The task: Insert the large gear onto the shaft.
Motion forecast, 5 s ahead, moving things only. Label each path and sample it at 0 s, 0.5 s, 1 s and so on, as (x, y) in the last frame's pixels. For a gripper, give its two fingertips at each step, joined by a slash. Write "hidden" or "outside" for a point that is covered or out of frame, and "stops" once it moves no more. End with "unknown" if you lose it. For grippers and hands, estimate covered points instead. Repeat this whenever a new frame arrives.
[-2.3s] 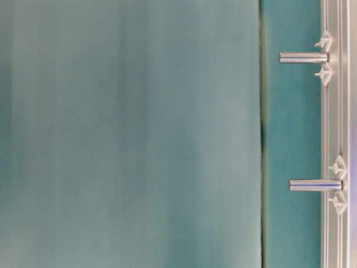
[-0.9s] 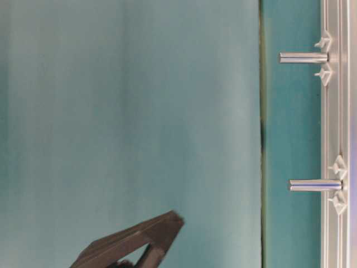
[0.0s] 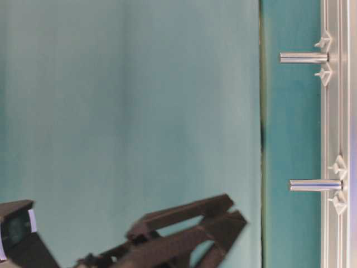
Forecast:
black robot gripper: (243, 217)/(230, 199) (315, 227)/(290, 203) (356, 227)/(335, 200) (356, 219)/(350, 193) outside outside outside outside outside outside outside

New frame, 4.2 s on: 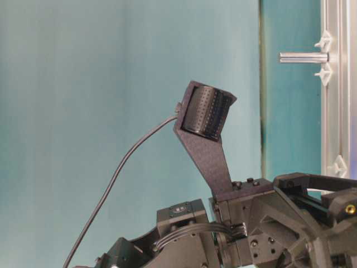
large blue gear: hidden hidden (351, 159) (327, 134) (286, 94) (273, 65) (275, 56) (276, 55) (277, 53) (277, 51) (276, 50)
black robot gripper: outside outside (356, 174)/(356, 159) (329, 147)/(326, 133) (284, 102)/(276, 91) (270, 70)/(261, 63) (273, 58)/(264, 54) (275, 57)/(266, 54) (276, 54)/(267, 51) (275, 51)/(267, 50) (274, 49)/(268, 49)

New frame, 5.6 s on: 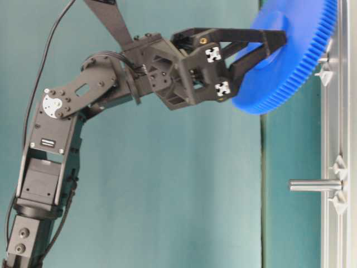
large blue gear: (284, 44) (284, 51) (279, 60) (280, 58) (280, 57) (279, 57) (279, 59) (283, 59) (286, 59) (298, 58) (319, 58)
black robot gripper: (286, 37)/(278, 40) (284, 40)/(278, 42) (278, 61)/(268, 63) (278, 58)/(268, 60) (277, 54)/(268, 56) (277, 55)/(268, 57) (275, 57)/(268, 59) (277, 62)/(270, 61) (279, 68)/(273, 65) (283, 66)/(277, 66) (275, 66)/(270, 66)

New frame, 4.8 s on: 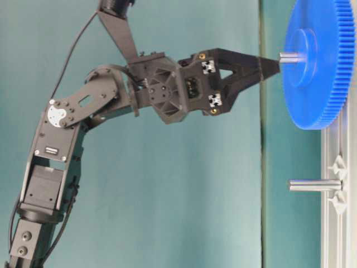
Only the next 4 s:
black robot gripper: (279, 66)/(273, 66) (269, 64)/(264, 65) (250, 76)/(246, 76) (226, 96)/(223, 95) (211, 136)/(208, 135) (196, 167)/(189, 165) (179, 202)/(169, 194) (184, 247)/(173, 231) outside

